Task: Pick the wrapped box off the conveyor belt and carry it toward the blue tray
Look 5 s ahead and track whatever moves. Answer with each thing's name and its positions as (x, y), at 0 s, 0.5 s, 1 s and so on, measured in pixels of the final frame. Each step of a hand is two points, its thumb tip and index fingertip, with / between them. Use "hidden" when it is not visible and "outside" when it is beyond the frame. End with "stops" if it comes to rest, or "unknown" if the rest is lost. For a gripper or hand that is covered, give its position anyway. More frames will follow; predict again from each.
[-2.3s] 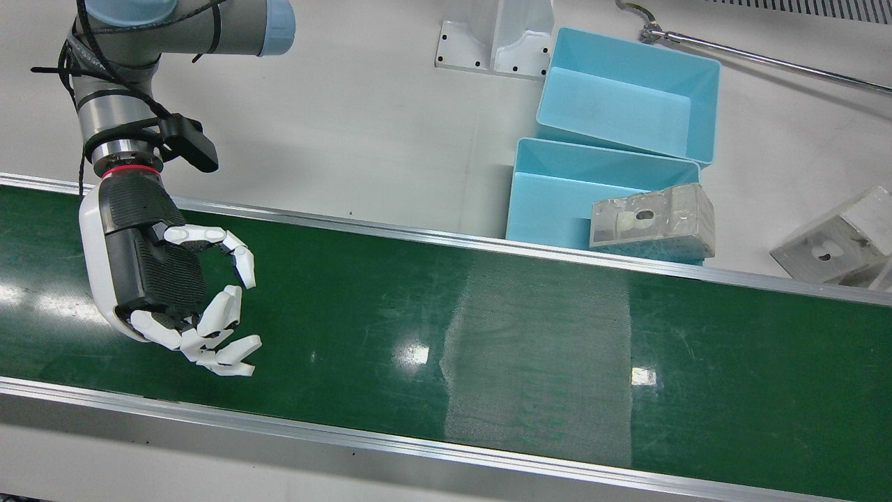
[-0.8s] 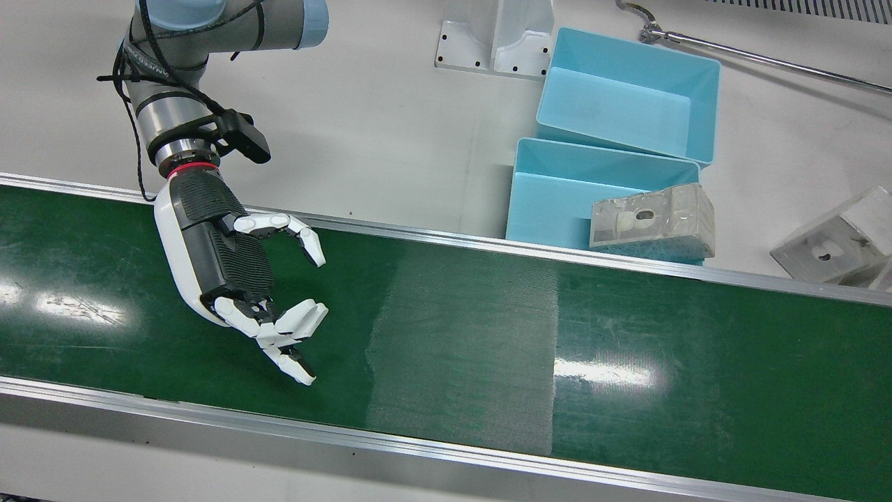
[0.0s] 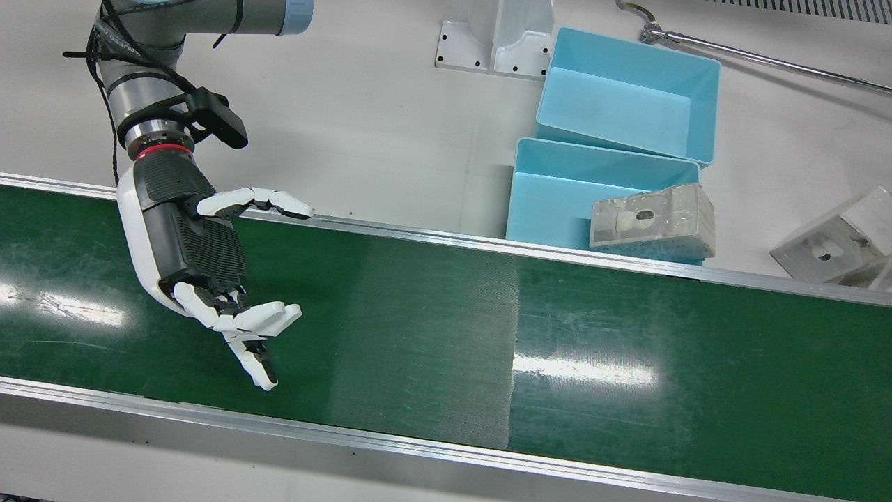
white plastic-wrapped box: hidden hidden hidden (891, 392) (891, 390) (891, 386) (891, 382) (880, 378) (862, 373) (835, 369) (809, 365)
five-fingered robot hand: (309, 213)/(297, 310) (290, 214)/(275, 314) (272, 215)/(252, 318) (262, 216)/(241, 322) (255, 224)/(233, 327) (246, 235)/(222, 332) (324, 269)/(326, 352) (370, 247)/(379, 363) (398, 207)/(405, 370) (393, 212)/(395, 375) (387, 218)/(385, 381)

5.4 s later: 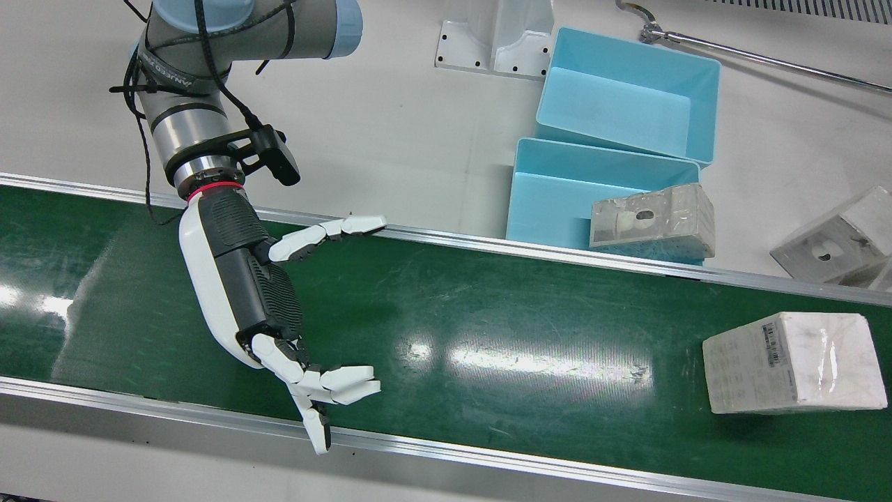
white plastic-wrapped box: (790, 363) (763, 359) (736, 355) (709, 351) (680, 347) (652, 343) (623, 339) (594, 335) (566, 331) (538, 327) (511, 323)
five-fingered robot hand: (383, 222)/(378, 385) (385, 221)/(382, 382) (386, 221)/(386, 380) (386, 221)/(388, 377) (379, 227)/(380, 374) (373, 233)/(373, 372) (367, 240)/(366, 370) (364, 247)/(360, 373) (361, 253)/(357, 369) (363, 251)/(360, 370) (371, 242)/(368, 376)

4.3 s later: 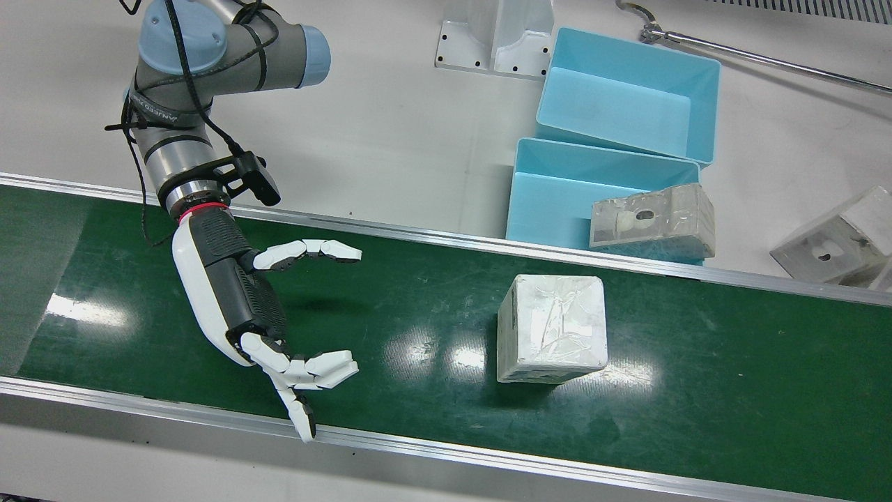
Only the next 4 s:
white plastic-wrapped box: (552, 329) (524, 325) (496, 320) (472, 316) (474, 316) (477, 315) (506, 265) (545, 196) (571, 148)
five-fingered robot hand: (360, 255)/(355, 367) (367, 247)/(364, 373) (375, 240)/(373, 375) (388, 237)/(388, 371) (431, 247)/(434, 370) (475, 257)/(480, 368) (513, 210)/(507, 304) (549, 142)/(528, 217) (574, 95)/(542, 156)

